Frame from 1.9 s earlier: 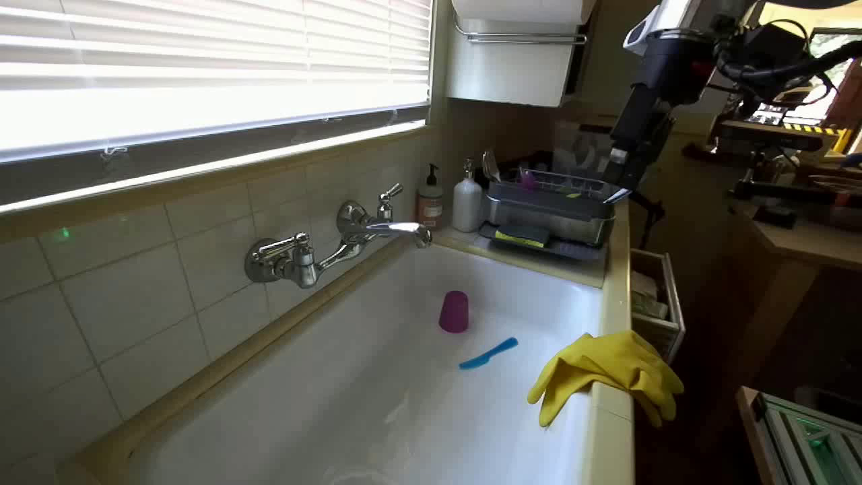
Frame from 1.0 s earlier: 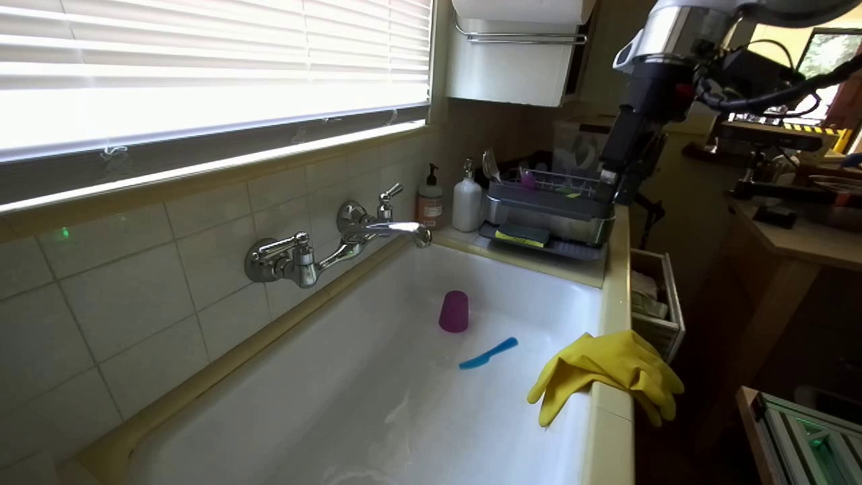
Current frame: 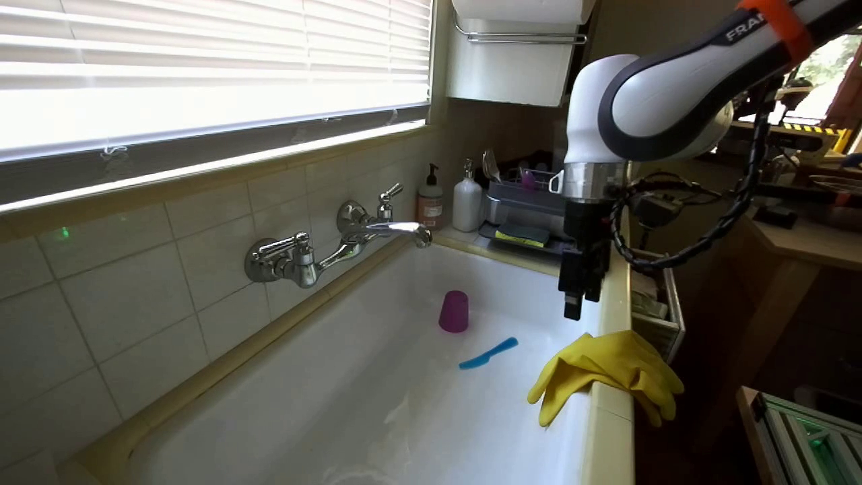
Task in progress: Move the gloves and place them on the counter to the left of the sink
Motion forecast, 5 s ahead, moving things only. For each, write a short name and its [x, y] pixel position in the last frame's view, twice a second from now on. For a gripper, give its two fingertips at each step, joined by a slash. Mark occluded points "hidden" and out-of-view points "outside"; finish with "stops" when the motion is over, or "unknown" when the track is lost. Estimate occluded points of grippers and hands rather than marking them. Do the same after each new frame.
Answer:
yellow rubber gloves: [605, 370] [605, 370] [605, 370] [605, 372] [605, 372] [605, 371] [592, 365] [554, 352] [515, 351] [481, 357] [434, 387]
gripper: [591, 301]/[574, 318] [591, 325]/[578, 346] [590, 338]/[581, 363] [594, 345]/[592, 368] [601, 357]/[602, 363] [606, 357]/[606, 359] [594, 347]/[595, 348] [560, 333]/[561, 335] [527, 329]/[528, 331] [492, 331]/[493, 334] [447, 358]/[448, 361]

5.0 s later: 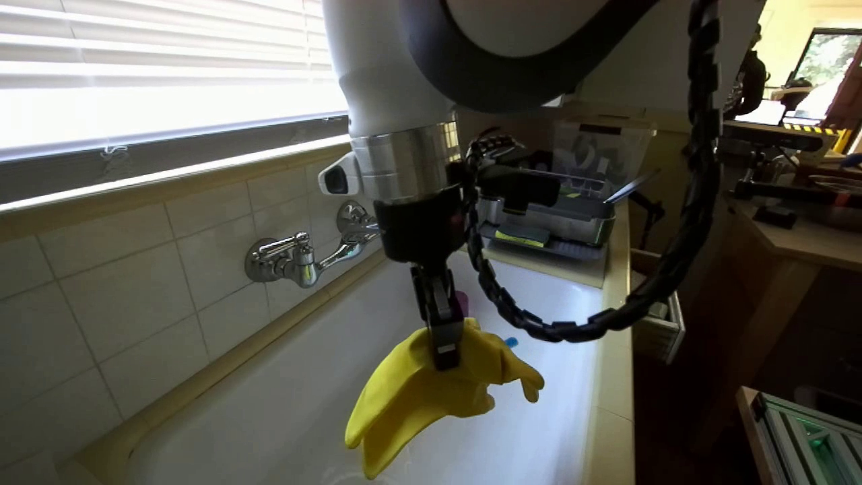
yellow rubber gloves: [434, 387] [367, 409] [304, 436] [253, 460] [231, 474] [226, 475] [222, 475] [220, 476] hidden hidden hidden
gripper: [447, 358]/[448, 361] [381, 380]/[382, 383] [321, 388]/[321, 392] [257, 425]/[257, 431] [241, 435]/[240, 440] [236, 436]/[235, 441] [155, 480]/outside outside outside outside outside

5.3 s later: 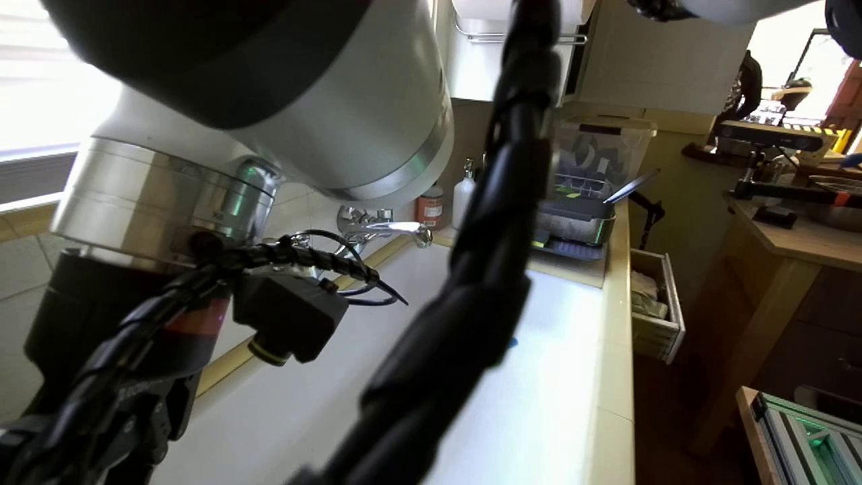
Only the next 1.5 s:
gripper: outside [200, 450]/outside [289, 413]/outside [375, 375]/[341, 439]

